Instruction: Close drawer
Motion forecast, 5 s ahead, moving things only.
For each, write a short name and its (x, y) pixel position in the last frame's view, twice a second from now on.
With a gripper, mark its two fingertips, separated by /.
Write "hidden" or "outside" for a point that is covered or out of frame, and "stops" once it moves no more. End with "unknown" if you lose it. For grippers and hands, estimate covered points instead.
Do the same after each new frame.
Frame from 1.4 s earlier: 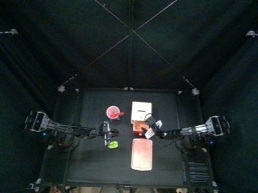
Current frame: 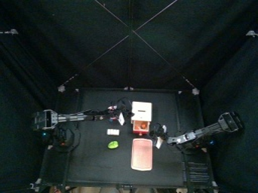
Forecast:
red wooden drawer: (141, 127) (141, 127) (141, 127) (141, 127) (141, 127) (141, 127) (141, 127) (141, 126) (141, 124) (141, 120) (141, 118)
left gripper: (134, 114)/(133, 115) (136, 110)/(135, 112) (139, 106)/(137, 108) (139, 104)/(137, 106) (139, 104)/(137, 106) stops
right gripper: (149, 135)/(150, 133) (146, 136)/(148, 132) (143, 136)/(146, 131) (141, 136)/(144, 130) (140, 135)/(143, 129) (140, 135)/(143, 129) (140, 134)/(143, 129) (140, 134)/(142, 129) (140, 131)/(142, 126) (140, 127)/(142, 124) (140, 125)/(142, 121)

